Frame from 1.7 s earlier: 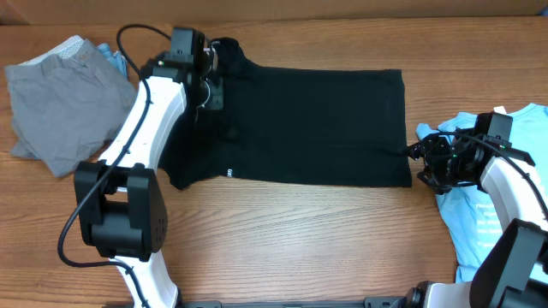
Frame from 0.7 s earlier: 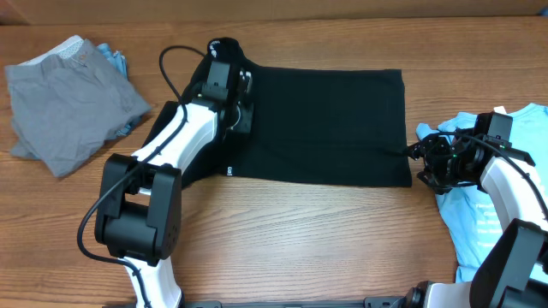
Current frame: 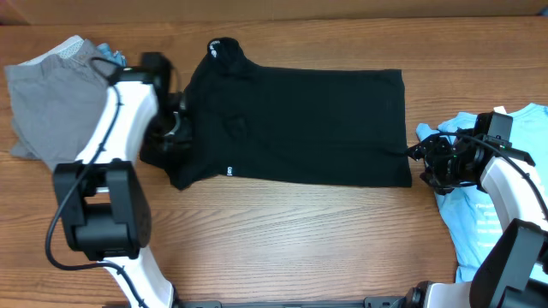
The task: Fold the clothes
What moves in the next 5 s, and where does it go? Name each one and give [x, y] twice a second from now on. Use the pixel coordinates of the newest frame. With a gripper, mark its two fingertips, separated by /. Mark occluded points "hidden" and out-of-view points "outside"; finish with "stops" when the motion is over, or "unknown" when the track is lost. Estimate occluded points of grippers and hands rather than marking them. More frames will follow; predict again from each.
black T-shirt: [285, 124] [285, 124] [285, 124] [285, 124] [285, 124] [285, 124] [279, 126] [273, 127] stops
robot's left gripper: [178, 149]/[189, 147] [183, 163]/[188, 162] [180, 148]/[180, 148] [168, 148]/[184, 145] [175, 166]/[185, 164] [182, 163]/[182, 163] [153, 160]/[159, 158] [147, 162]/[163, 156] [144, 146]/[159, 142] [130, 143]/[147, 138] [146, 173]/[164, 167]
robot's right gripper: [406, 153]/[421, 175] [409, 154]/[426, 177] [414, 150]/[432, 174] [414, 148]/[432, 171] [400, 153]/[416, 168] [406, 171]/[409, 174] [409, 174]/[418, 183] [394, 180]/[407, 194] [380, 188]/[387, 195] [385, 195]/[385, 195] [386, 196]/[386, 196]

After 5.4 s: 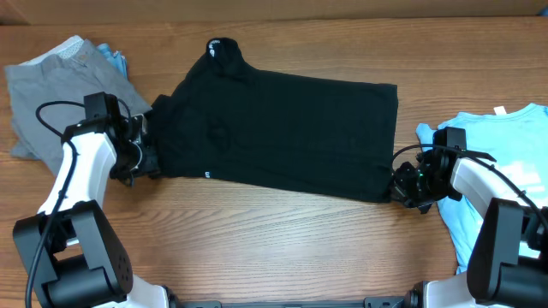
black T-shirt: [273, 128] [274, 129] [274, 137] [272, 153] [271, 166] [271, 170] stops
robot's left gripper: [144, 170]/[160, 166] [149, 172]/[159, 170] [154, 188]/[155, 188] [145, 212]/[145, 212] [128, 232]/[145, 224] [123, 210]/[148, 199] [178, 133]/[202, 134] [203, 98]/[219, 97] [218, 106]/[230, 103] [229, 105]/[230, 105] [236, 108]/[236, 108]
robot's right gripper: [386, 196]/[386, 196] [386, 197]/[386, 197] [388, 202]/[388, 202] [404, 211]/[404, 211] [404, 216]/[412, 225] [411, 182]/[430, 199] [406, 134]/[420, 147] [404, 133]/[417, 145] [404, 134]/[418, 147] [404, 136]/[417, 149] [403, 138]/[417, 151]

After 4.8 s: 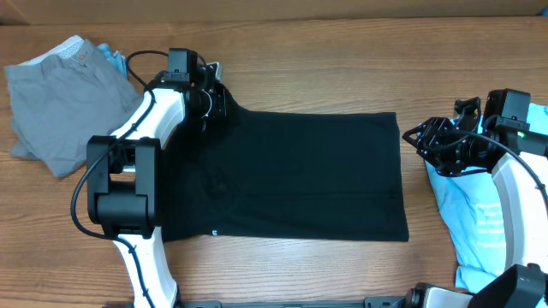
robot's left gripper: [230, 109]/[230, 109] [243, 108]/[243, 108] [239, 130]/[251, 127] [203, 103]/[216, 102] [203, 108]/[214, 108] [204, 101]/[213, 101] [209, 99]/[209, 99] [191, 80]/[191, 80] [194, 97]/[194, 97] [195, 103]/[195, 103] [195, 103]/[195, 103]
robot's right gripper: [404, 137]/[417, 150] [404, 141]/[417, 154] [404, 141]/[418, 154] [404, 141]/[418, 154] [404, 141]/[418, 154] [404, 141]/[418, 154] [407, 138]/[423, 152] [419, 114]/[428, 121] [405, 104]/[413, 109] [379, 109]/[397, 121] [385, 118]/[388, 120]

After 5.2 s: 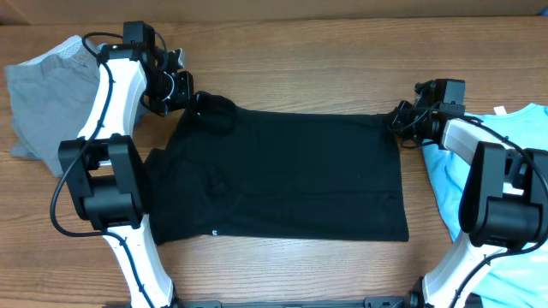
black T-shirt: [271, 173] [270, 173] [270, 180] [270, 185] stops
robot's left gripper: [195, 103]/[195, 103] [192, 107]/[192, 107] [185, 135]/[185, 135] [180, 143]/[180, 143] [164, 140]/[164, 140] [165, 134]/[165, 134] stops
robot's right gripper: [385, 119]/[386, 120] [393, 108]/[393, 108] [402, 129]/[402, 129] [400, 137]/[401, 138] [398, 135]/[400, 136] [398, 129]/[401, 131] [397, 140]/[401, 142] [391, 130]/[406, 139] [386, 150]/[399, 157] [388, 149]/[393, 152] [389, 146]/[393, 148]

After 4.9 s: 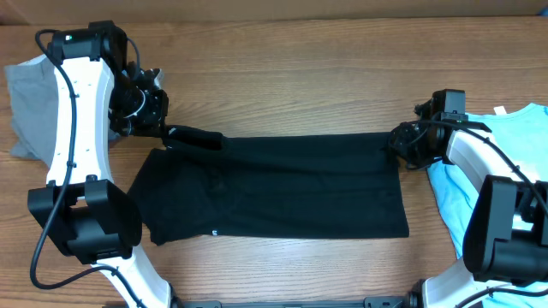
robot's left gripper: [165, 135]/[166, 135] [165, 135]/[166, 135] [165, 135]/[166, 135] [165, 137]/[166, 137] [165, 134]/[166, 134] [165, 134]/[166, 134] [165, 134]/[166, 134] [165, 134]/[166, 134] [165, 134]/[166, 134] [161, 138]/[161, 138] [147, 136]/[147, 136]
robot's right gripper: [387, 146]/[395, 150] [390, 146]/[397, 150] [392, 149]/[393, 149] [404, 129]/[404, 129] [396, 127]/[414, 137] [393, 133]/[406, 140] [385, 134]/[397, 139] [387, 139]/[392, 141] [389, 141]/[389, 141] [395, 133]/[396, 133] [408, 128]/[408, 128]

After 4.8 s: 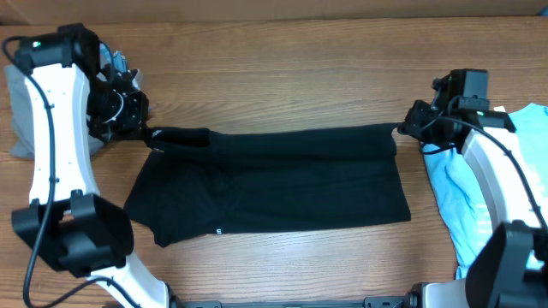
robot's left gripper: [149, 138]/[149, 138] [147, 136]/[147, 136] [154, 159]/[155, 159] [161, 183]/[163, 182] [158, 184]/[167, 182] [167, 183]/[175, 181] [189, 179]/[201, 179] [192, 190]/[204, 191] [191, 190]/[204, 190] [188, 194]/[206, 194] [194, 189]/[213, 189]
robot's right gripper: [407, 124]/[407, 124] [407, 136]/[407, 136] [410, 148]/[410, 148] [414, 172]/[414, 172] [407, 172]/[428, 184] [404, 166]/[422, 176] [389, 170]/[405, 180] [392, 173]/[398, 177] [403, 162]/[403, 162] [395, 156]/[412, 169] [398, 150]/[419, 165]

